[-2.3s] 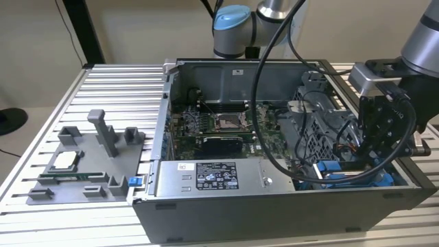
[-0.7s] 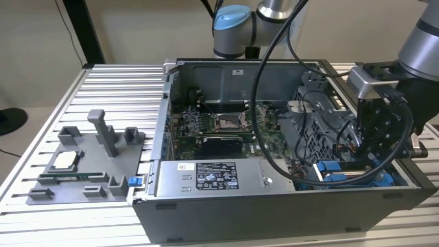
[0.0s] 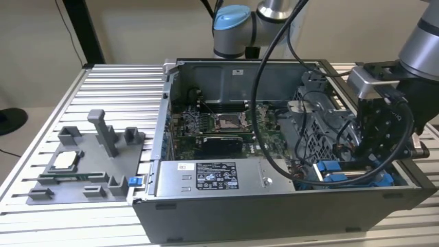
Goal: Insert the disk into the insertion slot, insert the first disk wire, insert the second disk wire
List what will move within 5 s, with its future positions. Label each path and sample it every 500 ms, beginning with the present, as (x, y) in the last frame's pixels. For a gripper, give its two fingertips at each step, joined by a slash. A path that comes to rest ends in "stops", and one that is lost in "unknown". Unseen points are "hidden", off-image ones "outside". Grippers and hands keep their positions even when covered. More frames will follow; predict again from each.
gripper: (352, 138)/(377, 176) (355, 133)/(381, 171) (358, 128)/(386, 167) (360, 125)/(389, 164) (360, 125)/(389, 164) (366, 125)/(396, 163) (372, 125)/(403, 163) (372, 125)/(403, 163) (369, 122)/(399, 159) (366, 118)/(394, 154) (361, 117)/(388, 152)

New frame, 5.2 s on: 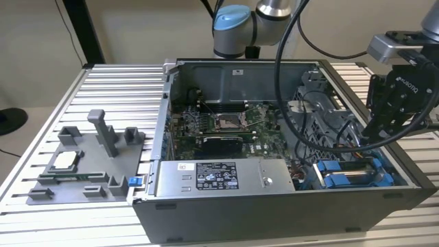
gripper: (360, 117)/(387, 152) (360, 117)/(387, 151) (359, 116)/(385, 150) (358, 117)/(384, 151) (358, 118)/(383, 151) (357, 118)/(382, 151) (357, 118)/(382, 151) (364, 138)/(364, 138) stops

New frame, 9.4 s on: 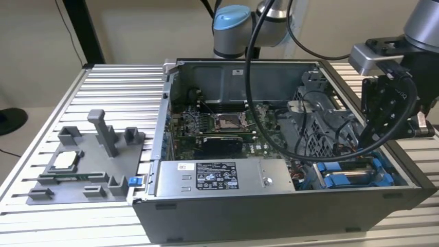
black disk data cable: (345, 136) (345, 136) (345, 137) (344, 139) (343, 140) (343, 142) (342, 144) (342, 146) stops
gripper: (365, 143)/(365, 143) (365, 143)/(365, 143) (364, 144)/(364, 144) (363, 147)/(363, 147) (360, 149)/(360, 149) (359, 151)/(359, 151) (357, 153)/(357, 153) (355, 155)/(355, 155) stops

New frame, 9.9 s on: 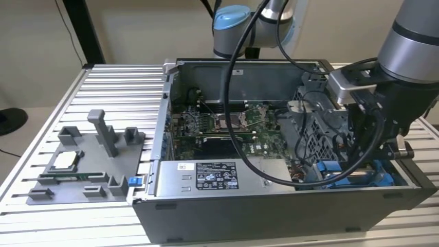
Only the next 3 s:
gripper: (354, 158)/(354, 158) (353, 159)/(353, 159) (352, 161)/(352, 161) (352, 161)/(352, 161) (345, 137)/(368, 177) (350, 129)/(376, 168) (356, 119)/(385, 159)

